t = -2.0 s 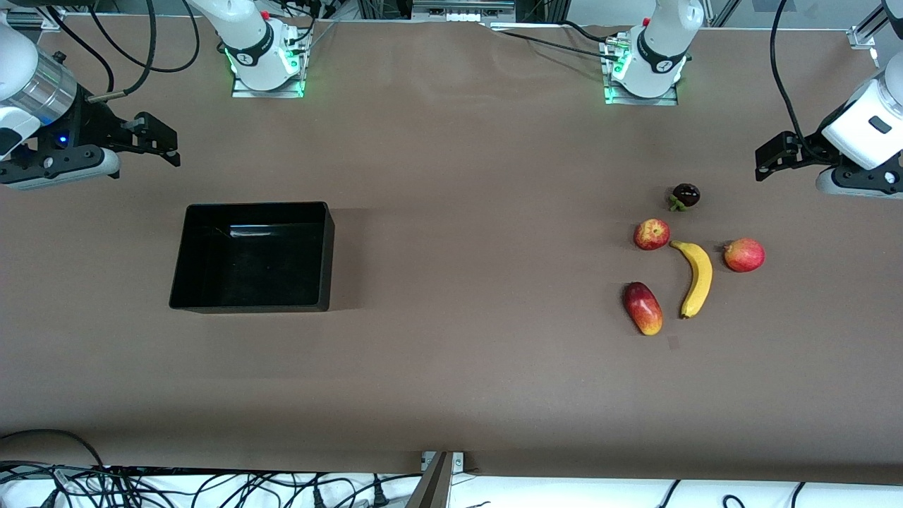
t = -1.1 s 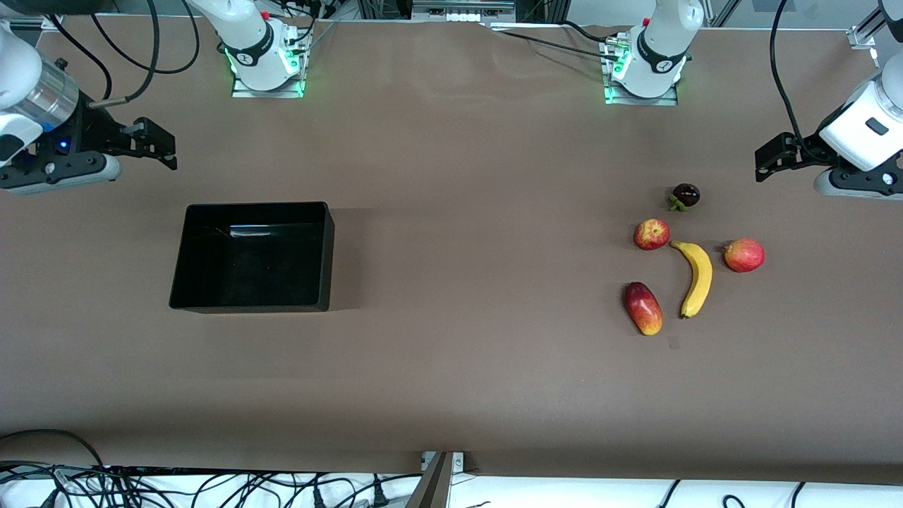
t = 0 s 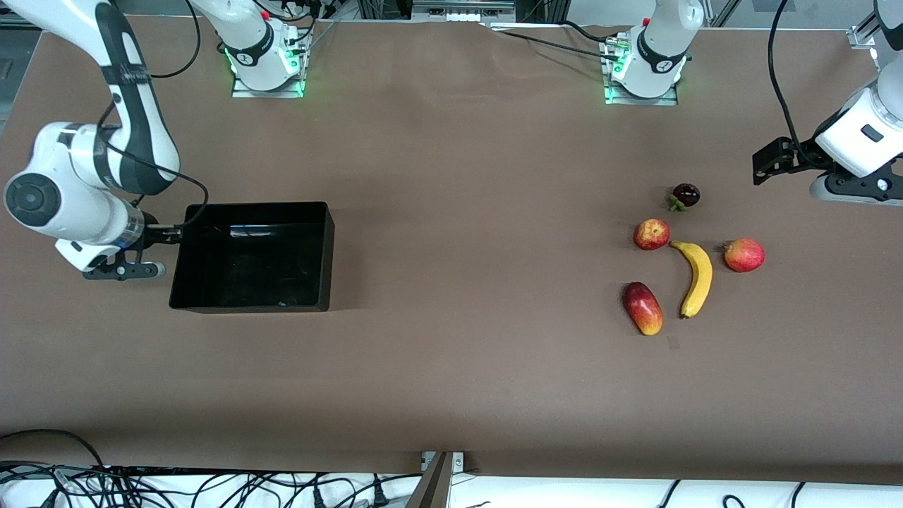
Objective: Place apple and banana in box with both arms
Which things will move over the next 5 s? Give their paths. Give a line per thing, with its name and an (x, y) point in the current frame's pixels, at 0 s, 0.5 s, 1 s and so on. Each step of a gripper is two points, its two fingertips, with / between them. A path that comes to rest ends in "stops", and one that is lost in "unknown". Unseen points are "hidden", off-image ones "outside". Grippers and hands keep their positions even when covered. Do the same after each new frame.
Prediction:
black box: (253, 257) (253, 257) (250, 257) (269, 265) (355, 262) (478, 250) (535, 243) (546, 240) stops
robot's left gripper: (757, 180)/(815, 185) (755, 183)/(813, 187) (755, 183)/(813, 188) (752, 185)/(809, 189) (751, 186)/(809, 189) (754, 187)/(813, 191) (744, 190)/(799, 194) (700, 204)/(748, 209) (653, 232)/(693, 238) (639, 232)/(676, 238) (643, 231)/(668, 235)
robot's right gripper: (148, 241)/(190, 240) (159, 244)/(196, 245) (182, 244)/(190, 245) (193, 251)/(195, 251) (276, 253)/(279, 253) (409, 228)/(412, 228) (469, 224)/(471, 224) (474, 223)/(476, 223) (458, 229)/(485, 230) (328, 244)/(376, 246) (214, 195)/(264, 194)

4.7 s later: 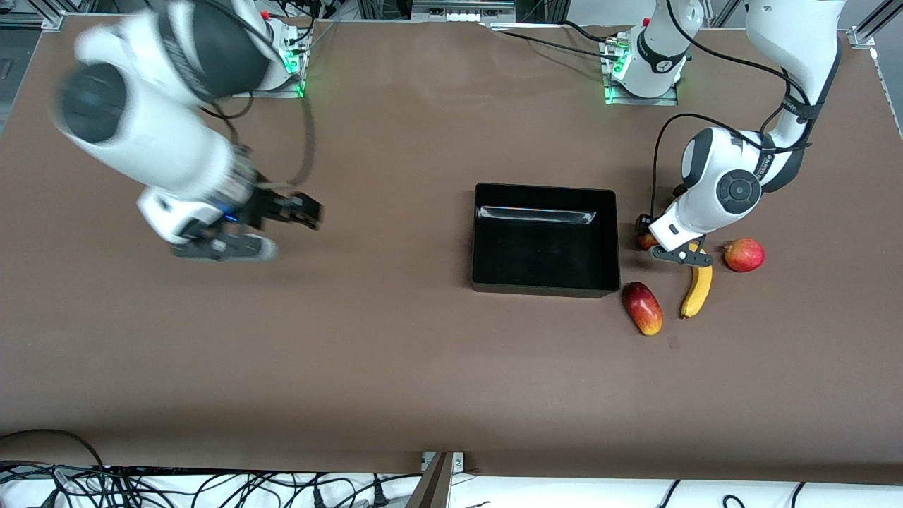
red-yellow apple: (652, 234) (635, 220) (610, 213) (576, 220) stops
yellow banana: (697, 277) (697, 277) (697, 277) (697, 277) (697, 277) (697, 277) (697, 277) (696, 276) (696, 274) (699, 267) (639, 241)
robot's left gripper: (641, 232)/(668, 237) (654, 221)/(681, 225) (589, 209)/(617, 208) (558, 224)/(583, 223) (559, 223)/(596, 220) (673, 245)/(718, 241) (689, 273)/(728, 282) (679, 271)/(710, 280) (691, 274)/(713, 281) (697, 270)/(710, 275) (652, 240)/(668, 244)
robot's right gripper: (263, 224)/(313, 224) (183, 179)/(234, 175) (138, 175)/(189, 171) (123, 172)/(178, 168) (113, 170)/(170, 167) stops

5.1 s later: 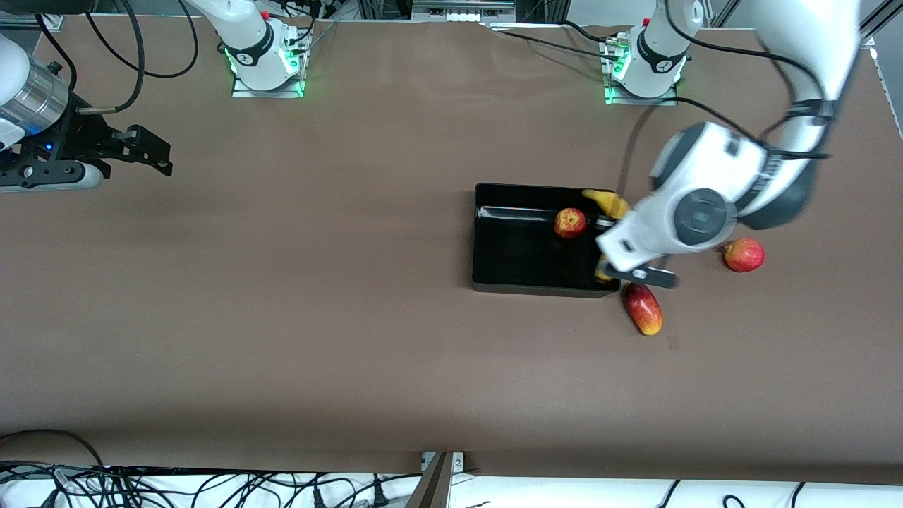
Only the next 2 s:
yellow banana: (615, 231) (583, 235) (550, 239) (529, 241) (529, 241)
robot's left gripper: (614, 230)/(629, 233) (522, 221)/(535, 222) (529, 232)/(543, 233) (554, 256)/(593, 254) (695, 244)/(746, 245)

